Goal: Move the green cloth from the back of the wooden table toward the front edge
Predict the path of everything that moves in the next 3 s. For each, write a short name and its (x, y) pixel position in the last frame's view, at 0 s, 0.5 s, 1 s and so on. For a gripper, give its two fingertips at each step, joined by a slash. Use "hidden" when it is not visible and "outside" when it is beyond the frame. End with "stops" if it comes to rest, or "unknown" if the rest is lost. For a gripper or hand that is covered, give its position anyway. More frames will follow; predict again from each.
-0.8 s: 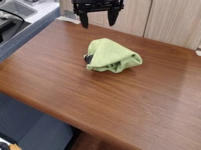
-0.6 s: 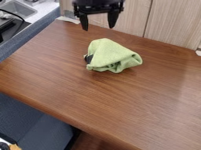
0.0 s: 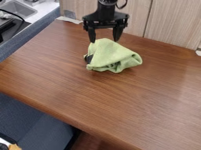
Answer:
green cloth: (111, 56) (111, 58) (109, 60) (105, 66) (105, 78) (103, 83) (102, 89)
black robot gripper: (93, 43)/(116, 42) (96, 54)/(117, 51) (93, 61)/(113, 58) (90, 66)/(109, 63) (89, 77)/(110, 75) (87, 70)/(111, 69) (85, 64)/(112, 64)

